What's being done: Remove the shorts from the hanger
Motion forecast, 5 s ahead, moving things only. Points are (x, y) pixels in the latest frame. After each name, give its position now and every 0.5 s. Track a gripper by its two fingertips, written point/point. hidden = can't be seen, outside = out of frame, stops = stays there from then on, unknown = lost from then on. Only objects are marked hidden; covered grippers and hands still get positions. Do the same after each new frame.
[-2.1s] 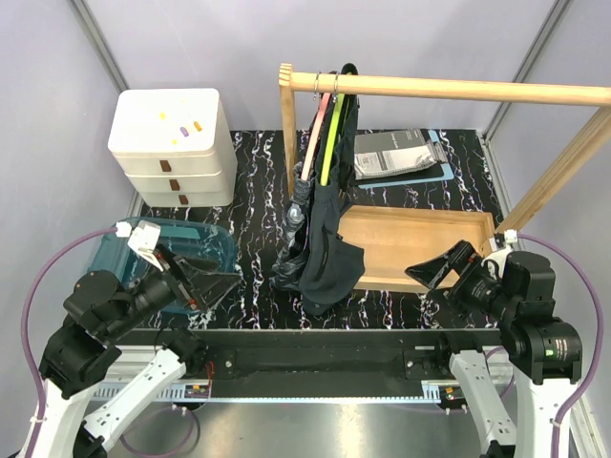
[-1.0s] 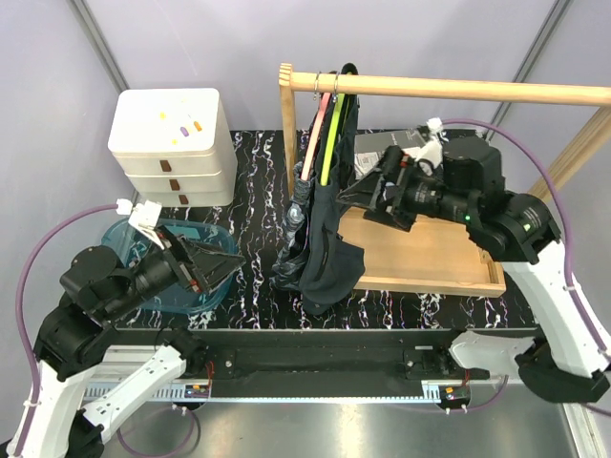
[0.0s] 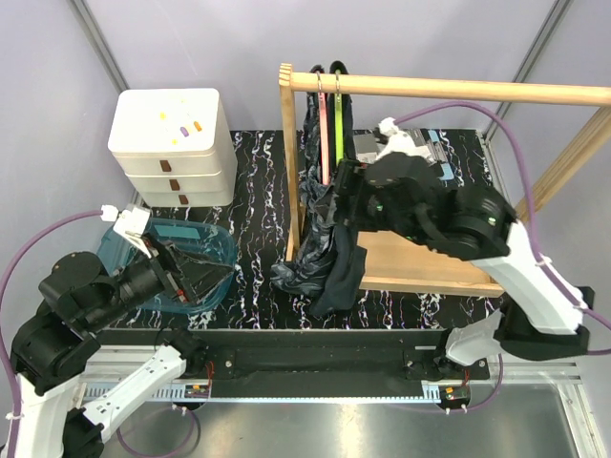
dark navy shorts: (341, 227) (347, 234) (347, 232) (344, 230) (340, 229) (341, 227) (347, 212) (355, 217) (359, 246) (361, 254) (358, 248)
lime green hanger: (339, 128) (337, 129) (338, 128) (336, 125) (337, 123) (340, 122) (363, 114) (381, 137) (380, 193) (396, 209) (403, 227)
robot's left gripper: (210, 257)/(233, 264) (215, 251)/(238, 258) (213, 251)/(236, 259) (215, 252)/(237, 259) (216, 256)/(236, 263) (217, 260)/(237, 267) (217, 260)/(237, 268) (243, 244)/(253, 260) (308, 240)/(310, 263) (393, 250)/(419, 276) (397, 249)/(424, 271)
robot's right gripper: (317, 206)/(351, 209) (329, 195)/(361, 198) (338, 203)/(360, 203) (332, 201)/(349, 201) (329, 198)/(338, 198) (333, 198)/(340, 198) (351, 188)/(358, 188) (368, 171)/(374, 172) (387, 219)/(392, 220) (402, 225)/(406, 228) (411, 235)/(415, 239)

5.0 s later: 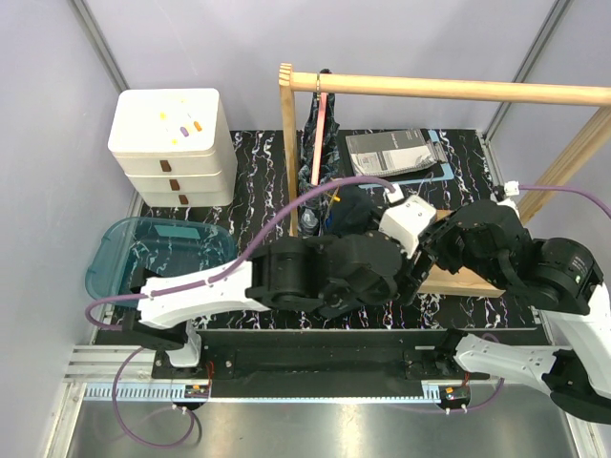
dark navy shorts: (358, 248) (358, 248) (355, 252) (350, 251) (349, 253) (348, 261) (350, 262) (360, 259) (381, 256) (382, 258) (368, 265)
lime green hanger: (403, 227) (400, 227) (389, 227) (382, 223) (380, 228) (383, 232) (386, 231) (405, 230) (430, 231) (439, 233) (431, 238)
black patterned shorts: (311, 210) (311, 210) (311, 210) (311, 210) (313, 200) (313, 192) (313, 193) (313, 193) (313, 193) (313, 191) (313, 185)
robot's left gripper: (396, 248)/(423, 270) (404, 252)/(413, 259) (384, 242)/(385, 243) (347, 242)/(348, 243) (333, 247)/(334, 247) (323, 249)/(324, 249) (323, 249)/(324, 250) (316, 243)/(331, 253) (329, 243)/(329, 244) (315, 229)/(315, 229) (293, 235)/(293, 235)
robot's right gripper: (412, 234)/(415, 238) (411, 232)/(414, 236) (415, 227)/(435, 245) (405, 212)/(437, 227) (390, 192)/(417, 206) (381, 205)/(397, 212) (386, 206)/(386, 206) (418, 205)/(418, 205) (457, 199)/(457, 199) (468, 202)/(468, 202) (475, 220)/(475, 220)

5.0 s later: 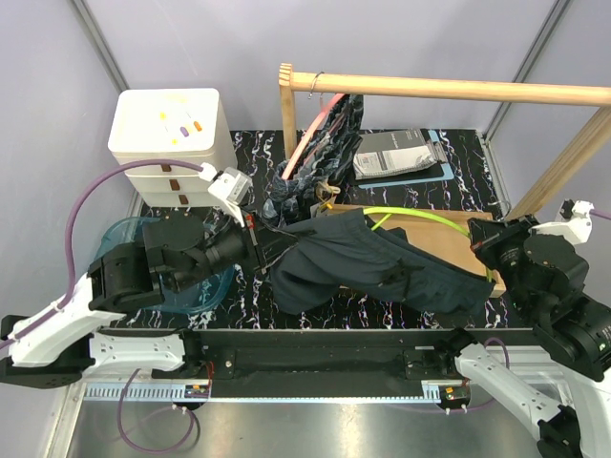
dark navy shorts: (368, 265) (344, 273) (346, 274) (327, 278) (270, 282) (214, 260) (200, 203) (145, 191) (157, 232) (171, 231) (172, 260)
lime green hanger: (431, 239) (446, 224) (405, 231) (401, 203) (402, 195) (381, 184) (372, 183) (371, 185) (368, 188) (368, 190) (371, 198)
black patterned shorts: (313, 185) (311, 189) (313, 189) (313, 194) (308, 199) (302, 208) stops
robot's left gripper: (294, 236)/(294, 236) (269, 245)/(269, 245) (320, 247)/(320, 247) (332, 251)/(332, 251) (194, 221)/(194, 221) (199, 174)/(199, 174) (157, 110)/(157, 110) (47, 69)/(47, 69) (144, 141)/(144, 141) (108, 115)/(108, 115) (137, 209)/(137, 209)
robot's right gripper: (475, 220)/(475, 220) (489, 223)/(489, 223) (436, 199)/(436, 199) (432, 146)/(432, 146) (410, 137)/(410, 137) (412, 140)/(412, 140) (397, 140)/(397, 140) (390, 138)/(390, 138) (385, 143)/(385, 143) (383, 145)/(383, 145) (380, 151)/(380, 151)

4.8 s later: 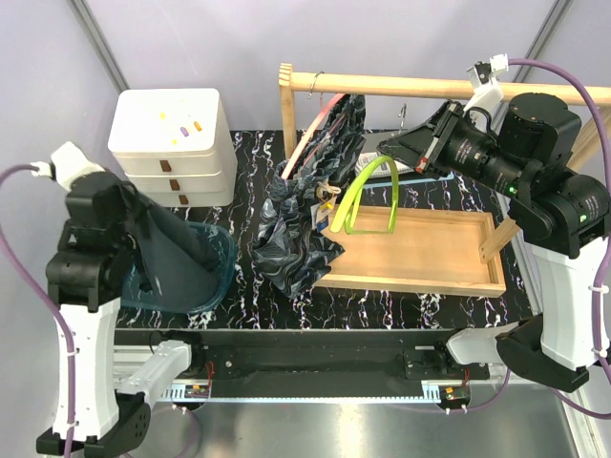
dark navy shorts: (170, 256) (178, 269) stops
lime green hanger: (368, 192) (378, 213) (377, 231) (369, 232) (372, 234) (379, 237) (388, 240) (398, 242) (401, 242) (416, 244) (432, 249)
robot's left gripper: (130, 193)/(130, 193) (152, 216)/(152, 216) (170, 278)/(179, 256) (175, 285)/(180, 270) (190, 289)/(195, 277) (166, 269)/(176, 249) (159, 221)/(175, 191) (172, 161)/(187, 150) (274, 158)/(291, 161) (354, 181)/(386, 205) (368, 201)/(398, 227)
robot's right gripper: (382, 146)/(382, 146) (386, 162)/(386, 162) (386, 186)/(386, 186) (373, 190)/(373, 190) (372, 190)/(372, 190) (379, 198)/(379, 198) (392, 204)/(392, 204) (414, 206)/(414, 206) (416, 204)/(416, 204) (436, 203)/(436, 203) (455, 207)/(455, 207)

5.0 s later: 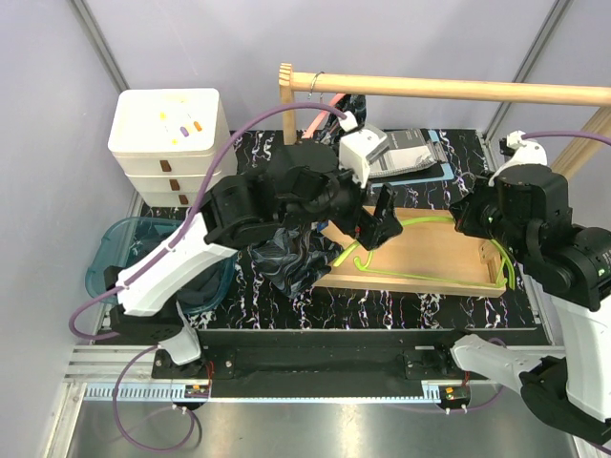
lime green hanger: (432, 249) (437, 247) (426, 243) (434, 240) (458, 249) (472, 251) (499, 245) (558, 216) (539, 151) (540, 146) (535, 171)
robot's left gripper: (368, 201)/(399, 227) (396, 231)/(396, 232) (383, 231)/(384, 231) (387, 231)/(388, 231) (400, 239)/(401, 239) (408, 241)/(408, 242) (398, 233)/(417, 246) (347, 217)/(360, 242) (306, 218)/(317, 246) (282, 217)/(293, 244) (281, 217)/(295, 241)
robot's right gripper: (455, 207)/(455, 207) (454, 203)/(454, 203) (441, 206)/(474, 220) (447, 223)/(459, 250) (461, 212)/(462, 233) (466, 207)/(467, 212) (491, 204)/(491, 204) (556, 177)/(556, 177) (540, 109)/(540, 109) (537, 106)/(537, 106) (531, 134)/(540, 144)

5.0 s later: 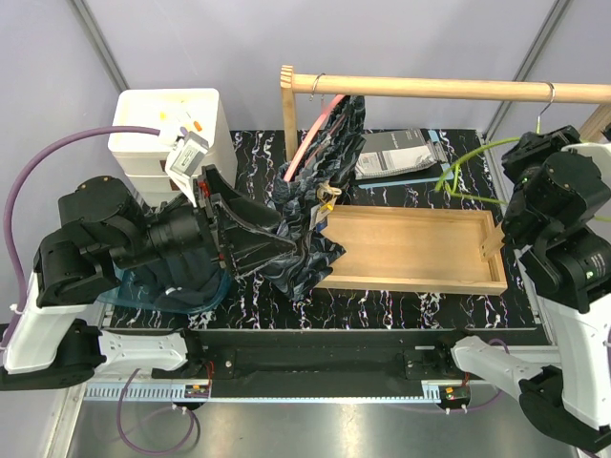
lime green hanger: (535, 172) (498, 126) (496, 152) (508, 153) (504, 153) (494, 153) (486, 153) (496, 157) (501, 155) stops
black patterned shorts: (306, 210) (306, 210) (306, 210) (306, 210) (311, 208) (319, 210) (327, 216) (329, 231) (334, 237) (341, 239) (346, 242)
pink hanger: (319, 134) (319, 134) (319, 134) (319, 134) (321, 130) (336, 134) (351, 144) (357, 180) (364, 195) (372, 201) (379, 206)
robot's left gripper: (281, 217)/(295, 241) (257, 199)/(283, 216) (264, 188)/(300, 204) (274, 193)/(303, 203) (298, 191)/(300, 192) (301, 177)/(304, 178) (329, 176)/(332, 176) (324, 216)/(326, 216) (326, 226)/(329, 227) (331, 232)/(333, 233) (337, 228)/(339, 229)
robot's right gripper: (531, 134)/(540, 144) (498, 155)/(520, 180) (439, 191)/(465, 209) (460, 211)/(481, 211) (417, 191)/(441, 185) (410, 199)/(435, 191) (410, 203)/(435, 194) (393, 198)/(421, 195) (380, 175)/(407, 172) (375, 168)/(390, 166) (377, 164)/(379, 164)

